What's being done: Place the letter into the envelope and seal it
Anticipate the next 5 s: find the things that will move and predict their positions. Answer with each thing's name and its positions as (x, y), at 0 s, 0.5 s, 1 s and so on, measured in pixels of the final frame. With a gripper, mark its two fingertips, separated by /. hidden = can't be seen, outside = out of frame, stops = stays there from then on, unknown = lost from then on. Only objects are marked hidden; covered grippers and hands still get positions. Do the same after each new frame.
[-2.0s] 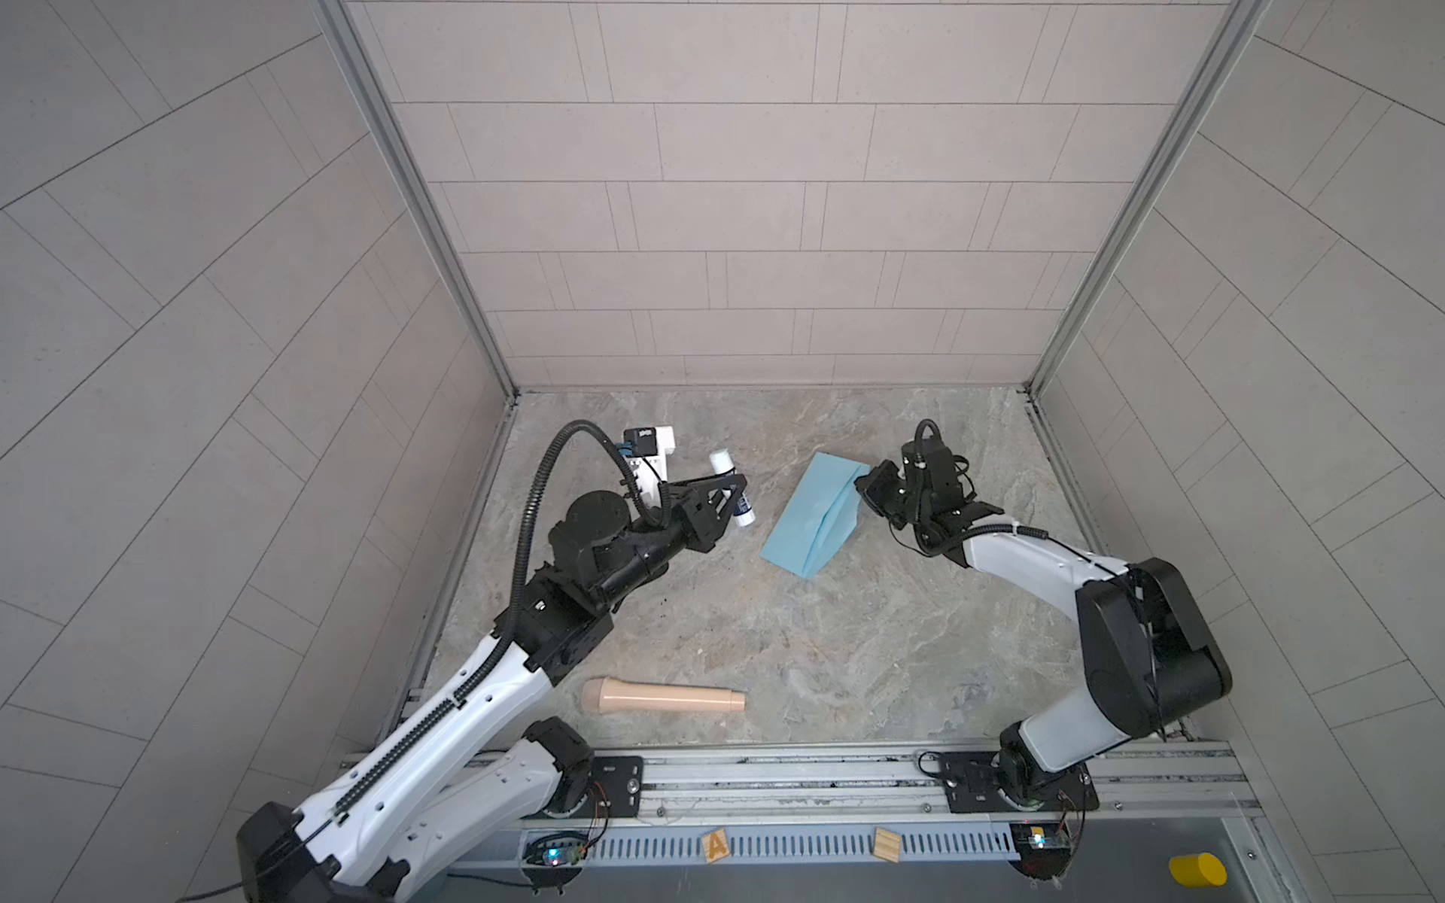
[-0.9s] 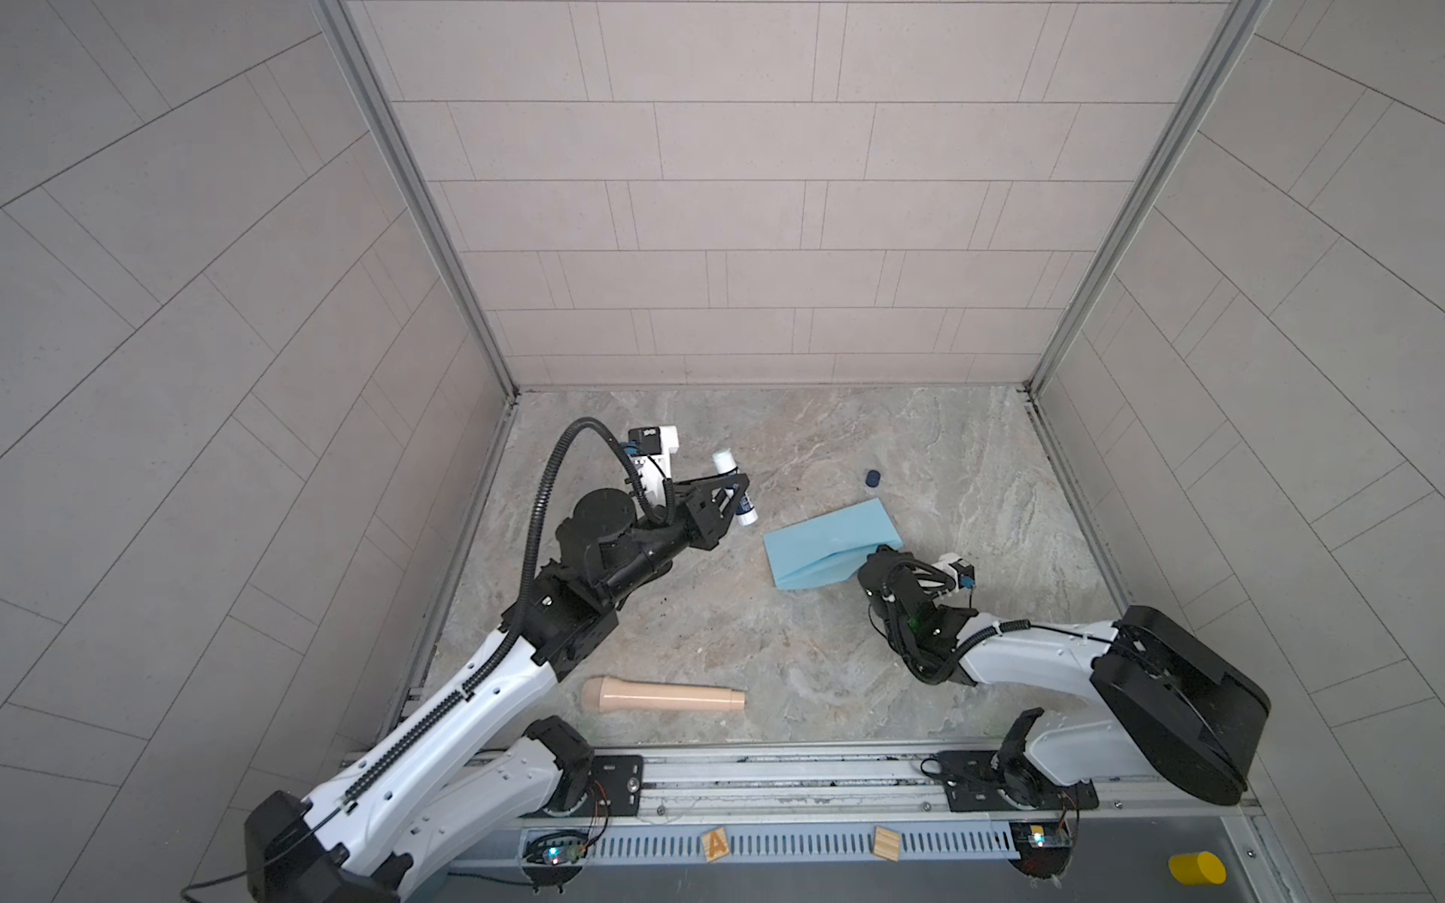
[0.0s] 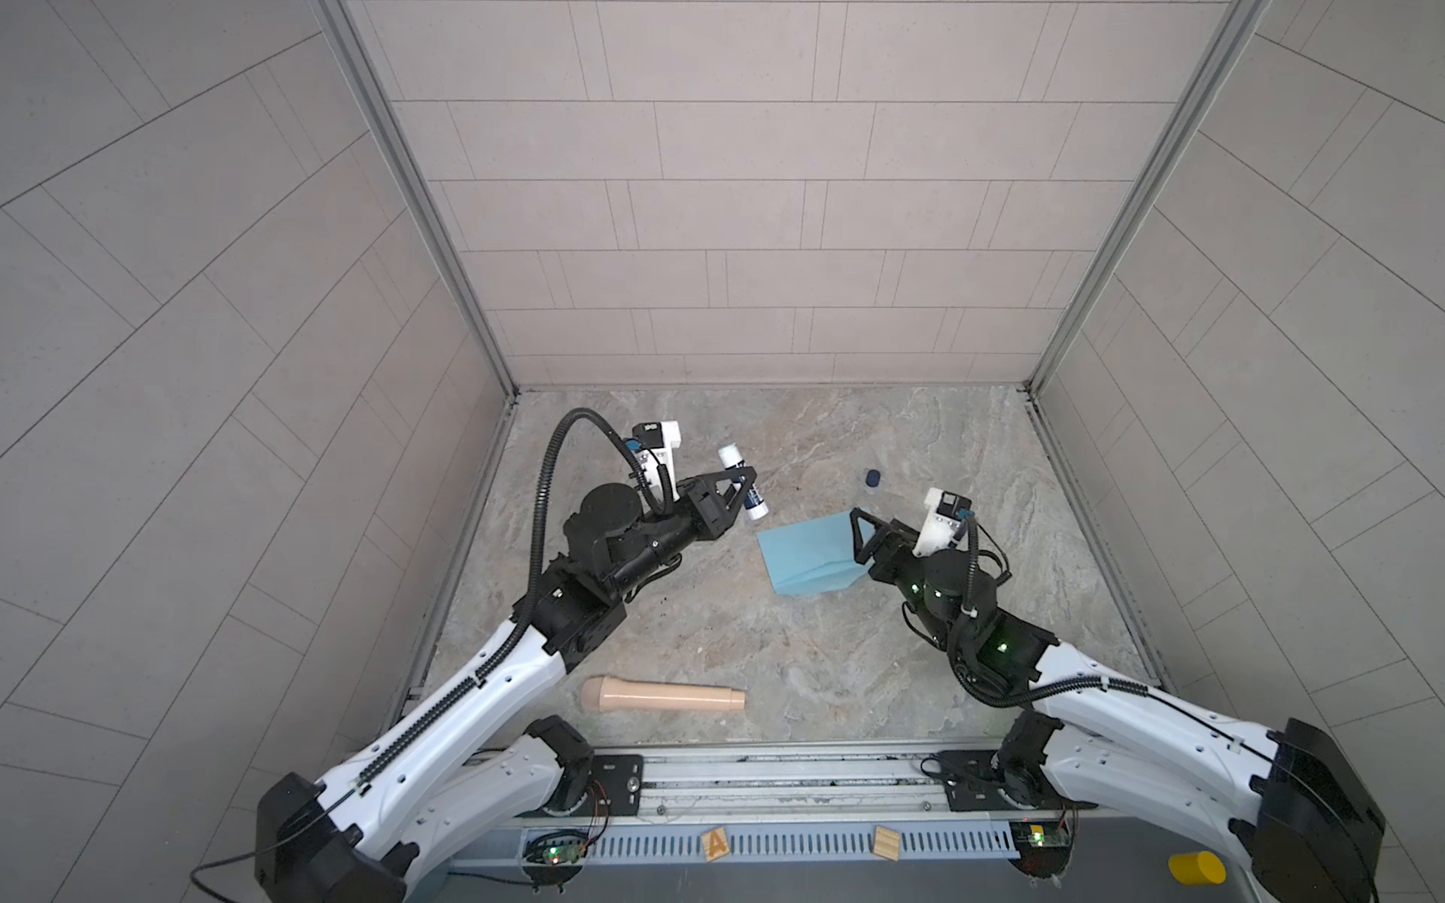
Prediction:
glue stick: (743, 481) (747, 476) (754, 474) (754, 474) (757, 476) (759, 476) (761, 474) (842, 431) (842, 490) (834, 511) (829, 522)
left gripper: (756, 474)/(745, 467) (756, 470)/(747, 461) (761, 465)/(752, 456) (761, 465)/(752, 456) (763, 467)/(754, 458) (763, 467)/(754, 458) (763, 467)/(752, 458) (754, 485)/(747, 479) (765, 507)/(756, 500) (776, 531)/(769, 524) (781, 558)/(774, 551)
right gripper: (858, 560)/(853, 510) (815, 519)/(863, 483) (774, 533)/(817, 490) (757, 504)/(792, 474) (752, 490)/(780, 467) (752, 482)/(773, 467) (752, 477)/(766, 465) (833, 431)/(847, 422) (829, 497)/(840, 490) (824, 518)/(836, 513) (820, 528)/(833, 524)

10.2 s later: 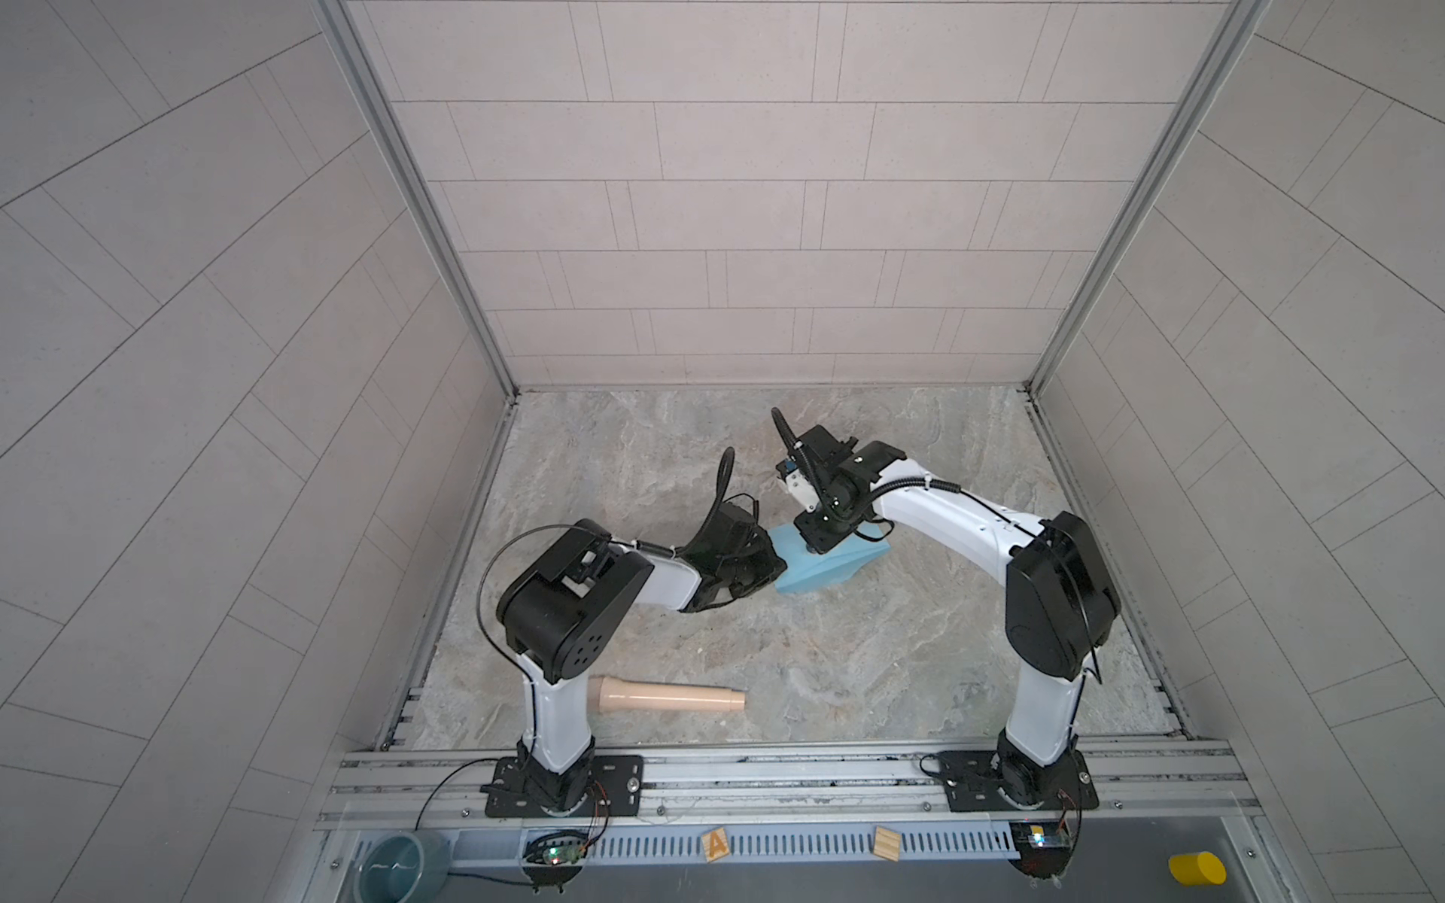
glue stick: (820, 537) (821, 540) (840, 530) (858, 513) (858, 485) (854, 457) (846, 435) (839, 414) (816, 421) (789, 434) (779, 439)
left gripper: (788, 567)/(781, 560) (788, 567)/(781, 560) (788, 567)/(781, 560) (788, 565)/(781, 558) (788, 556)/(781, 549) (786, 531)/(777, 525) (780, 500)/(761, 493) (773, 469)/(745, 462) (770, 454)/(745, 447) (768, 440)/(747, 433) (766, 435)/(750, 428)
right gripper: (811, 546)/(824, 542) (814, 549)/(828, 545) (833, 539)/(847, 535) (851, 522)/(864, 517) (850, 489)/(859, 482) (848, 460)/(855, 451) (845, 442)/(853, 432) (843, 425)/(851, 413) (821, 431)/(829, 420) (794, 441)/(801, 432) (783, 446)/(790, 436)

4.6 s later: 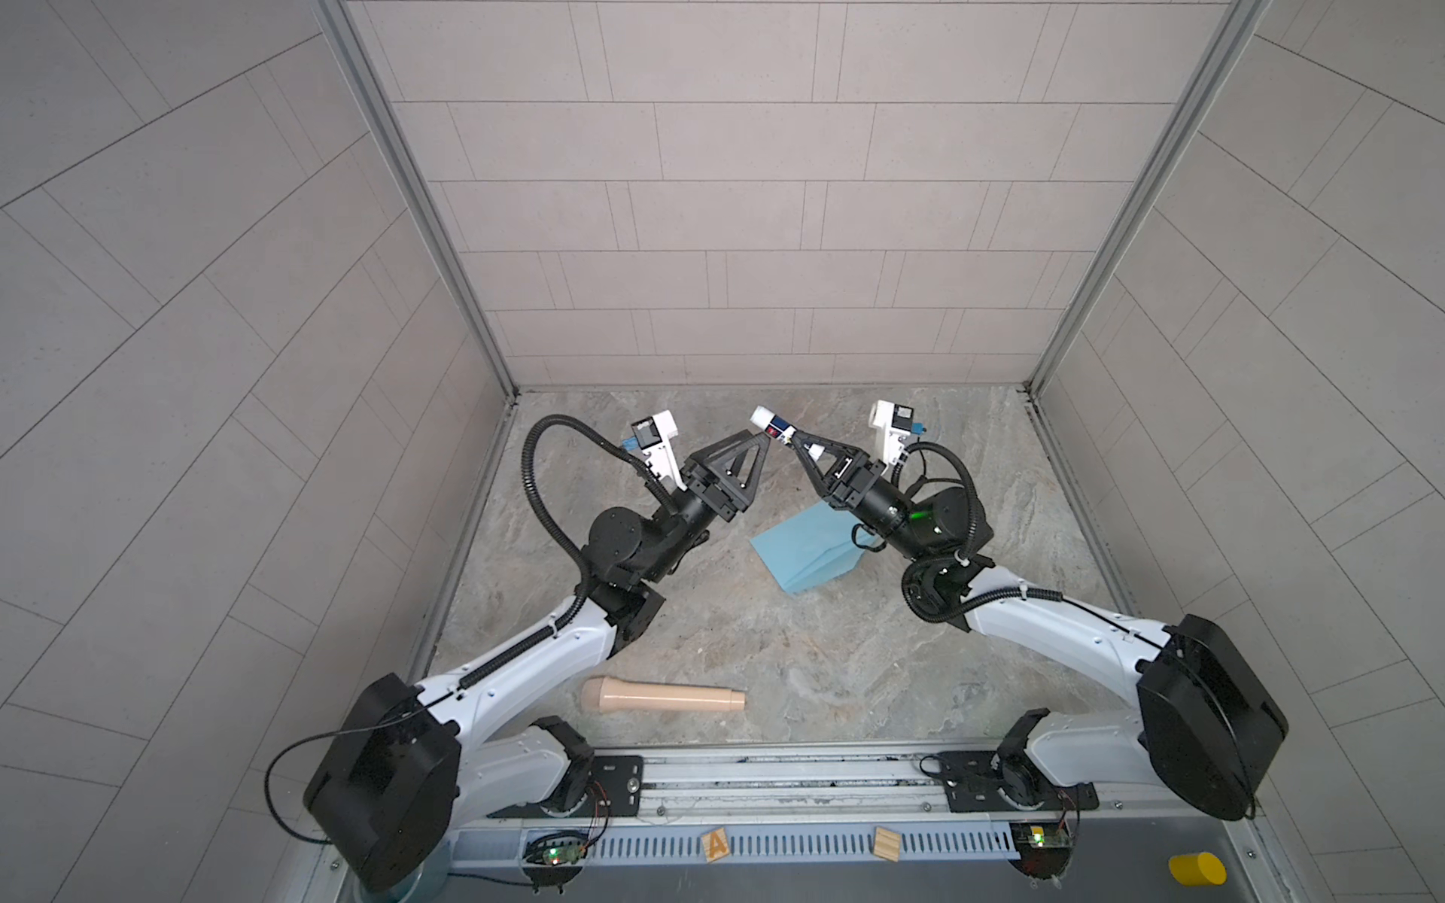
glue stick: (786, 436) (777, 439) (770, 442) (769, 442) (768, 443) (761, 456) (754, 484) (764, 500) (777, 500) (781, 493) (781, 485)
left gripper: (768, 438)/(747, 431) (765, 434)/(751, 427) (763, 431)/(754, 424) (763, 430)/(755, 424) (765, 430)/(757, 423) (765, 445)/(756, 439) (764, 476)/(755, 470) (775, 492)/(766, 485) (789, 491)/(780, 484) (794, 484)/(785, 478) (798, 480)/(783, 469)
right gripper: (790, 442)/(797, 433) (781, 447)/(788, 437) (774, 451)/(781, 440) (773, 451)/(779, 440) (770, 450)/(777, 440) (792, 450)/(801, 439) (824, 463)/(841, 452) (809, 504)/(830, 485) (788, 534)/(799, 507) (778, 530)/(786, 512) (774, 519)/(780, 502)

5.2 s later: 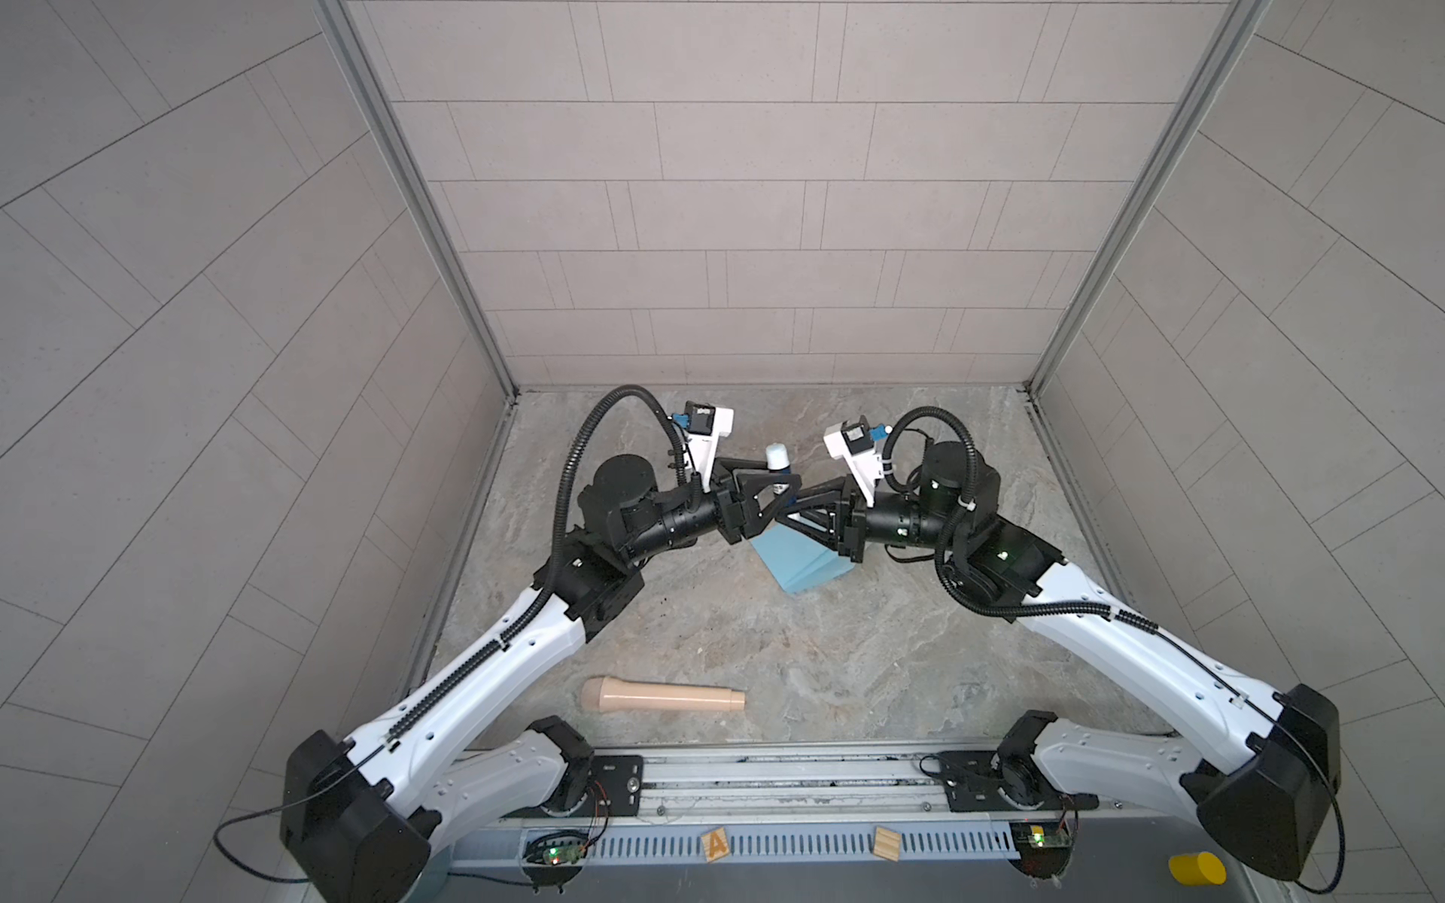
light blue envelope: (817, 542) (817, 542) (817, 542) (817, 542) (817, 542) (817, 542) (816, 542) (806, 535) (807, 547) (812, 564) (815, 578)
glue stick: (781, 481) (781, 478) (780, 476) (765, 489) (754, 502) (752, 505) (752, 507) (750, 508) (749, 513) (748, 519) (749, 526)
left gripper: (799, 479)/(781, 465) (799, 472)/(780, 462) (799, 470)/(782, 462) (787, 482)/(774, 475) (776, 495)/(765, 491) (775, 500)/(763, 494) (774, 503)/(763, 496) (773, 503)/(761, 497) (771, 508)/(760, 501) (769, 513)/(758, 506) (769, 520)/(758, 513)
right gripper: (772, 515)/(779, 497) (771, 511)/(779, 493) (770, 510)/(779, 492) (798, 502)/(828, 484) (846, 511)/(855, 504) (854, 541)/(861, 532) (845, 550)/(852, 543) stops

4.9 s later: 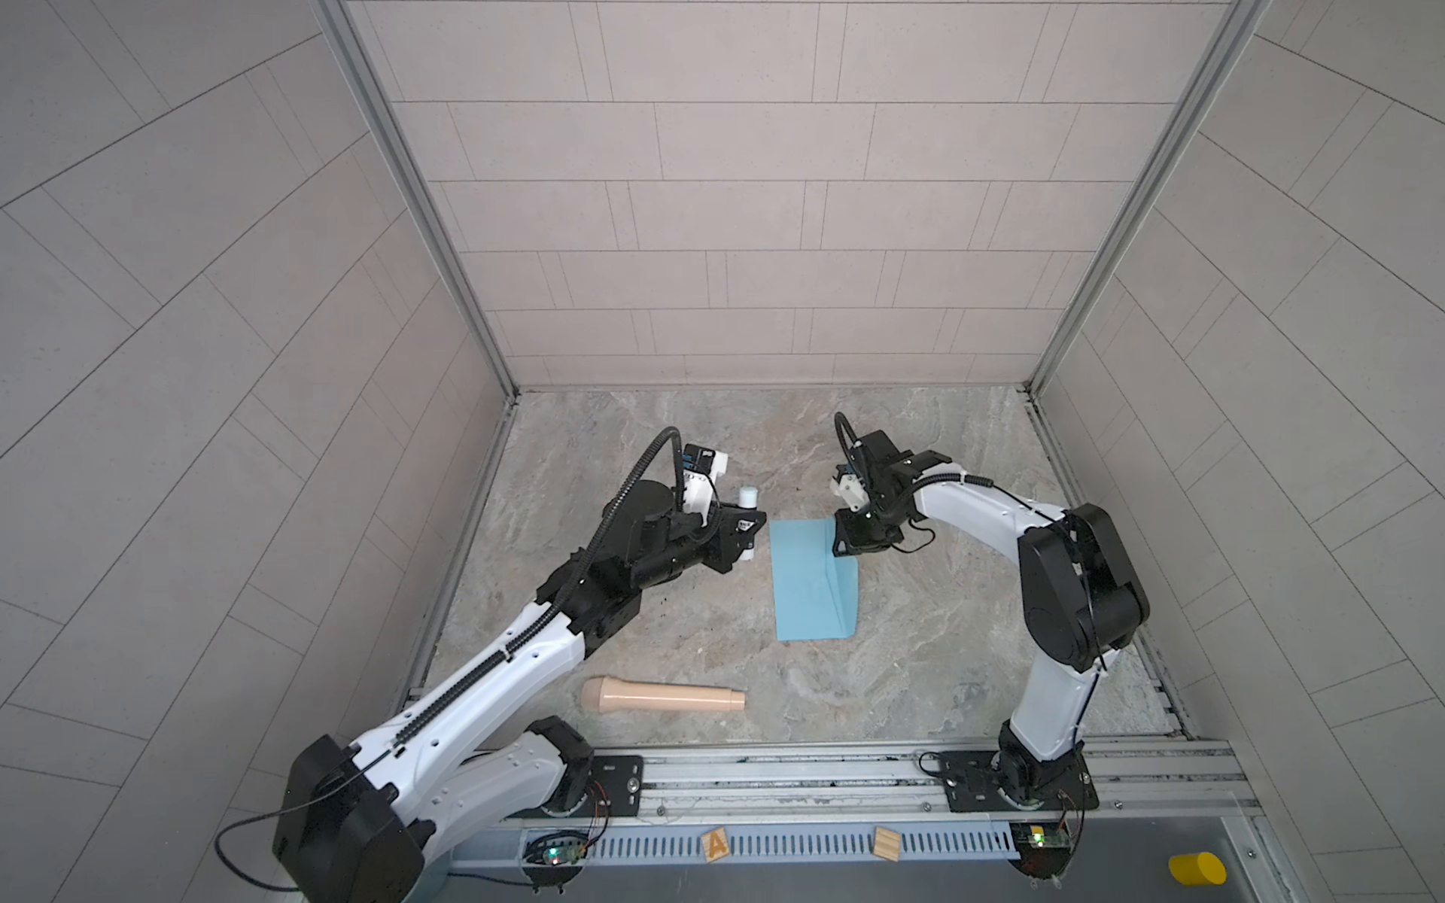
glue stick: (747, 524) (755, 537) (762, 545) (769, 552) (772, 558) (774, 565) stops
left gripper: (768, 517)/(756, 510) (773, 532)/(764, 525) (782, 540)/(772, 534) (791, 547)/(780, 540) (794, 554)/(782, 548) (795, 561)/(783, 556) stops
right gripper: (833, 553)/(838, 544) (854, 521)/(860, 512) (865, 526)/(871, 518) (874, 541)/(879, 534) (872, 551)/(877, 544) (867, 556)/(872, 550) (862, 559)/(867, 552) (858, 560)/(862, 553) (849, 563)/(853, 556) (833, 572)/(838, 566) (817, 582)/(821, 575)

